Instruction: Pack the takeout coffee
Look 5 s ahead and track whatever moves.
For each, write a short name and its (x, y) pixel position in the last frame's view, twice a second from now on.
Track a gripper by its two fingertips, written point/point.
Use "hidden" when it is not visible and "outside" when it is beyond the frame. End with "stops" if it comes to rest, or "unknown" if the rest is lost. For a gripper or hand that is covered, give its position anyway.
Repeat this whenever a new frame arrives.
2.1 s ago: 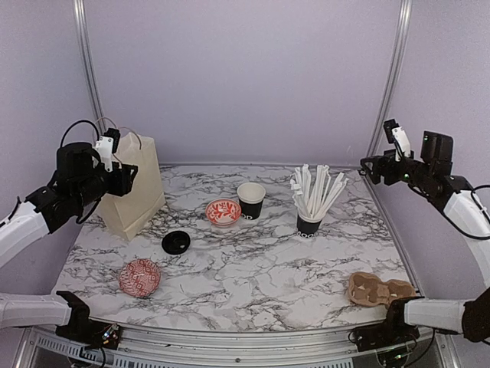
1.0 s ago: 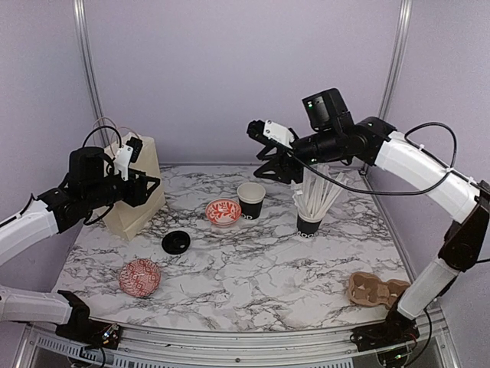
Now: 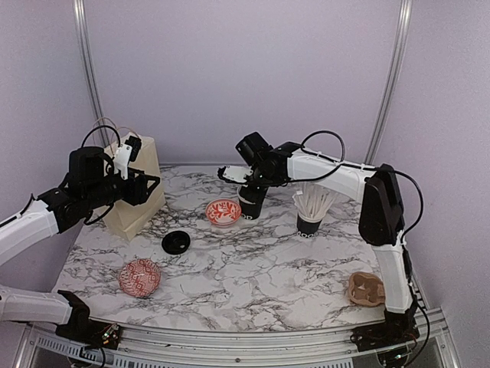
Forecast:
black paper coffee cup: (251, 201) (252, 201) (252, 201) (253, 202) (248, 212) (247, 247) (248, 267) (243, 275) stops
black plastic lid: (176, 242) (176, 242) (176, 242) (176, 242) (176, 242) (176, 242) (176, 242) (176, 242) (176, 242) (176, 242) (178, 232)
robot's left gripper: (144, 174)/(159, 180) (144, 174)/(159, 180) (144, 174)/(159, 180) (145, 174)/(160, 181) (147, 177)/(162, 184) (162, 193)/(174, 199) (165, 210)/(176, 216) (173, 235)/(186, 243) (178, 240)/(190, 248) (180, 247)/(187, 251) (185, 243)/(187, 244)
robot's right gripper: (247, 198)/(250, 190) (247, 197)/(249, 191) (245, 197)/(247, 192) (249, 201)/(249, 201) (244, 194)/(244, 194) (254, 251)/(254, 251) (251, 283)/(251, 283) (263, 287)/(254, 268) (306, 248)/(306, 231) (304, 245)/(304, 227) (301, 245)/(302, 228)

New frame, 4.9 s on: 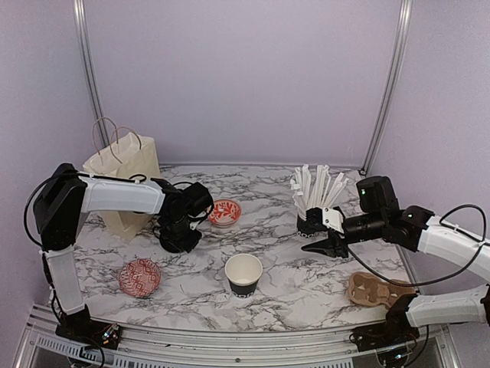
black plastic lid: (174, 241) (203, 184) (225, 163) (234, 154) (240, 155) (244, 157) (246, 158) (247, 161) (248, 192) (250, 242) (248, 257)
robot's left gripper: (183, 246)/(185, 247) (214, 179)/(215, 180) (230, 164)/(231, 164) (239, 158)/(240, 159) (245, 161)/(246, 162) (249, 160)/(250, 161) (253, 162)/(254, 164) (253, 162)/(257, 167) (198, 175)/(213, 187) (162, 177)/(184, 188) (159, 179)/(180, 189)
robot's right gripper: (303, 247)/(303, 230) (288, 185)/(291, 165) (279, 154)/(276, 155) (259, 153)/(250, 156) (253, 154)/(243, 157) (254, 156)/(243, 159) (255, 157)/(243, 160) (254, 160)/(243, 162) (253, 189)/(252, 176) (257, 251)/(251, 229) (253, 266)/(246, 245)

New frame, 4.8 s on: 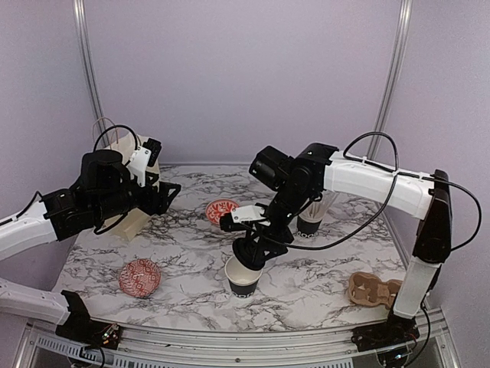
black plastic lid: (249, 254) (247, 264) (246, 264) (243, 266) (241, 268) stops
robot's left gripper: (158, 177)/(180, 188) (160, 179)/(180, 190) (161, 179)/(181, 191) (161, 180)/(181, 191) (162, 181)/(182, 192) (180, 198)/(195, 201) (201, 255)/(215, 252) (214, 262)/(224, 258) (220, 265)/(228, 262) (224, 266)/(231, 264) (226, 268)/(231, 265)
robot's right gripper: (255, 263)/(248, 242) (255, 273)/(247, 252) (253, 272)/(245, 251) (249, 273)/(242, 252) (250, 279)/(240, 251) (262, 259)/(258, 231) (272, 279)/(272, 263) (264, 270)/(265, 260) (264, 268)/(266, 261) (261, 275)/(262, 270) (259, 277)/(260, 274)

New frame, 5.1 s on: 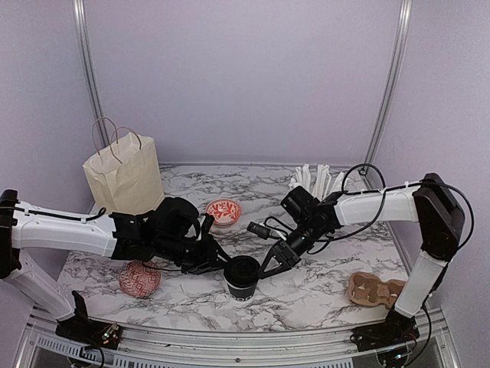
black paper coffee cup: (242, 279) (242, 278) (241, 276) (242, 276) (242, 276) (244, 275) (247, 273) (250, 273) (251, 273) stops
black plastic lid: (242, 271) (242, 270) (241, 268) (242, 268) (242, 267) (244, 266) (247, 265) (251, 264) (252, 263) stops
robot's left gripper: (226, 268)/(232, 266) (228, 265)/(233, 263) (226, 260)/(235, 258) (208, 259)/(221, 255) (212, 274)/(224, 269) (221, 272)/(229, 269) (229, 269)/(233, 267) (234, 270)/(236, 268) (233, 273)/(236, 270) (237, 275)/(241, 271) (240, 277)/(242, 274)
robot's right gripper: (259, 277)/(260, 275) (259, 276)/(260, 276) (258, 274)/(260, 273) (258, 270)/(260, 266) (260, 266)/(262, 263) (259, 266)/(260, 263) (261, 264)/(262, 263) (263, 264)/(264, 264) stops

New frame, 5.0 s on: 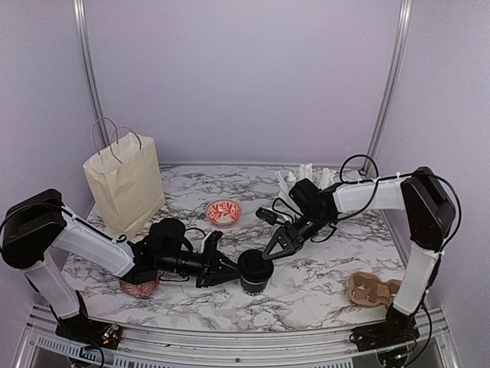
black paper coffee cup: (255, 273) (256, 274) (253, 271) (256, 270) (256, 268) (248, 269) (246, 270) (245, 272) (245, 272) stops
black plastic lid: (256, 265) (256, 265) (253, 263) (256, 261) (256, 258) (249, 261) (247, 262) (245, 263) (245, 264) stops
robot's left gripper: (240, 277)/(242, 274) (242, 283)/(247, 276) (228, 267)/(237, 260) (219, 259)/(233, 255) (213, 260)/(227, 257) (206, 261)/(219, 259) (206, 262)/(219, 259) (203, 260)/(216, 257) (199, 260)/(212, 257) (198, 261)/(211, 257) (196, 265)/(209, 261)
robot's right gripper: (263, 260)/(264, 261) (260, 257)/(260, 257) (260, 260)/(262, 258) (264, 263)/(267, 258) (266, 260)/(269, 253) (257, 260)/(257, 256) (259, 260)/(259, 252) (255, 271)/(256, 249) (249, 279)/(251, 248) (247, 275)/(249, 250) (246, 276)/(245, 252)

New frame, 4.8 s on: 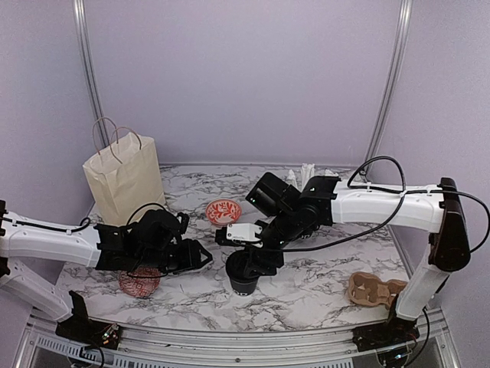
black paper coffee cup: (243, 273) (239, 275) (240, 279) (241, 282) (242, 284) (244, 283) (246, 282) (250, 283) (244, 283) (240, 281) (240, 280)
black plastic lid: (243, 265) (239, 268) (240, 271) (241, 274) (242, 276) (244, 276) (246, 274) (250, 275) (244, 275) (240, 274) (240, 272)
robot's left gripper: (198, 261)/(211, 258) (197, 265)/(210, 262) (197, 266)/(208, 264) (209, 269)/(218, 262) (217, 277)/(226, 271) (220, 274)/(227, 269) (230, 274)/(235, 270) (238, 274)/(240, 270) (224, 274)/(232, 268) (224, 271)/(230, 268) (226, 274)/(235, 269)
robot's right gripper: (246, 276)/(247, 253) (244, 280)/(239, 255) (250, 285)/(238, 262) (250, 286)/(239, 263) (253, 288)/(240, 263) (252, 285)/(241, 263) (253, 286)/(242, 264) (258, 287)/(247, 265) (250, 288)/(239, 267) stops

